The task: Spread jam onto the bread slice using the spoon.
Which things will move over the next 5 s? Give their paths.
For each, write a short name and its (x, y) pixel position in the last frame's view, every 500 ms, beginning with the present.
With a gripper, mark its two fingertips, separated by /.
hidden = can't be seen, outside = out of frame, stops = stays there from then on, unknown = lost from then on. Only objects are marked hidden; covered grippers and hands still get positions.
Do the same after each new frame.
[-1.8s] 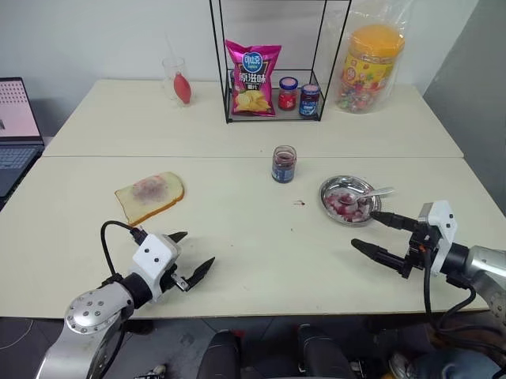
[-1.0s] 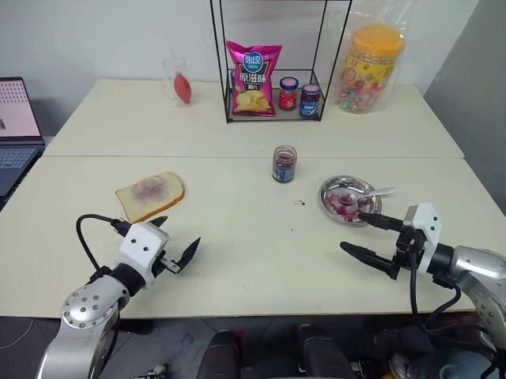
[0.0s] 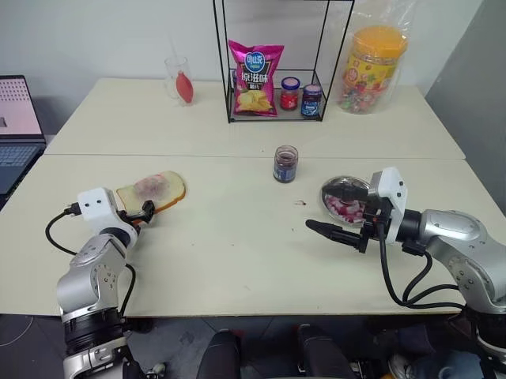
bread slice: (151, 197) (151, 197) (156, 203) (207, 211) (259, 220) (257, 220) (246, 212) (245, 215) stops
left gripper: (113, 201)/(150, 201) (125, 208)/(145, 203) (152, 213)/(156, 212) (202, 218)/(206, 219) (251, 223)/(255, 226) (241, 221)/(245, 223) (231, 212)/(235, 213) (229, 218)/(234, 218) (224, 222)/(234, 226) (204, 216)/(223, 226) (191, 198)/(213, 217)
right gripper: (322, 188)/(305, 223) (323, 186)/(307, 220) (329, 194)/(315, 231) (336, 212)/(324, 249) (344, 229)/(334, 268) (342, 225)/(332, 264) (340, 220)/(329, 258) (339, 218)/(328, 256) (336, 218)/(325, 257) (332, 218)/(319, 254) (344, 201)/(322, 229)

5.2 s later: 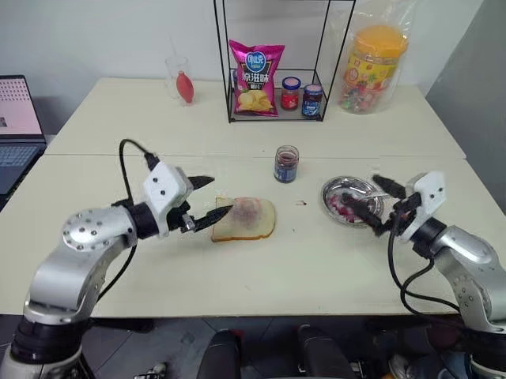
metal spoon: (364, 196) (364, 195) (363, 195) (361, 192) (350, 178) (327, 150) (301, 126) (295, 135) (288, 145) stops
left gripper: (215, 178)/(233, 205) (262, 198)/(273, 232) (273, 205)/(283, 240) (279, 211)/(287, 244) (269, 203)/(280, 235) (245, 187)/(261, 213) (220, 170)/(240, 189) (221, 173)/(242, 192) (222, 176)/(243, 195) (224, 176)/(245, 195) (227, 172)/(247, 192)
right gripper: (373, 177)/(342, 197) (409, 179)/(383, 177) (386, 178)/(375, 178) (379, 175)/(376, 178) (371, 159)/(367, 162) (344, 123)/(341, 126) (313, 90)/(311, 95) (302, 105)/(299, 109) (290, 120)/(288, 123) (290, 125)/(287, 127) (294, 124)/(292, 127)

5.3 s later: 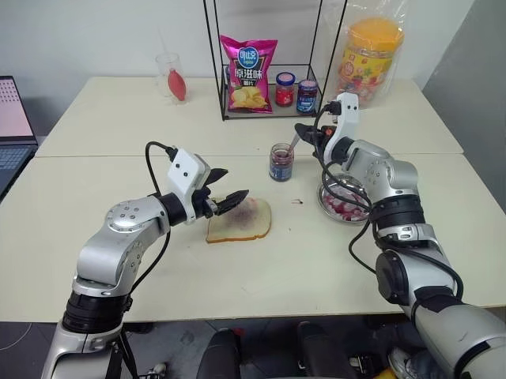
metal spoon: (290, 148) (291, 147) (291, 144) (292, 141) (293, 137) (278, 129) (256, 153) (244, 196) (252, 195) (244, 195) (246, 199)
left gripper: (229, 171)/(249, 190) (230, 169)/(250, 188) (231, 166)/(251, 186) (232, 165)/(253, 184) (231, 166)/(252, 185) (211, 172)/(232, 190) (189, 194)/(210, 213) (181, 220)/(201, 239) (196, 219)/(213, 242) (191, 218)/(209, 240) (187, 217)/(206, 239)
right gripper: (297, 124)/(295, 127) (300, 122)/(298, 126) (303, 120)/(301, 124) (307, 116)/(304, 120) (311, 111)/(309, 116) (300, 101)/(298, 105) (274, 124)/(271, 128) (253, 167)/(251, 170) (257, 168)/(255, 171) (255, 166)/(253, 169) (261, 171)/(258, 175)

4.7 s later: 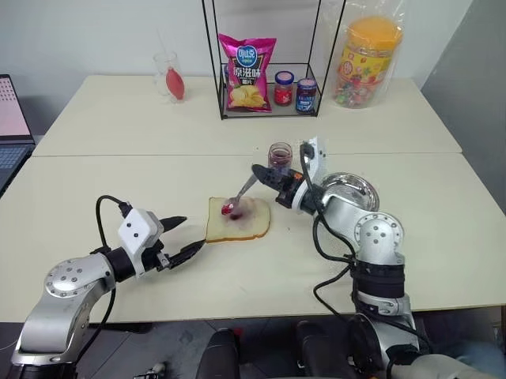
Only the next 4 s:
metal spoon: (240, 195) (250, 202) (255, 203) (249, 206) (262, 202) (289, 184) (372, 184) (368, 189) (365, 193)
left gripper: (187, 218)/(206, 239) (187, 217)/(206, 239) (189, 216)/(207, 238) (191, 216)/(209, 238) (194, 214)/(212, 237) (216, 205)/(233, 231) (297, 190)/(309, 223) (313, 195)/(323, 227) (314, 193)/(323, 226)
right gripper: (254, 165)/(251, 168) (265, 176)/(263, 179) (271, 177)/(268, 181) (263, 180)/(261, 183) (278, 177)/(276, 181) (310, 157)/(308, 161) (398, 163)/(395, 167) (393, 170)/(390, 174) (398, 167)/(394, 173)

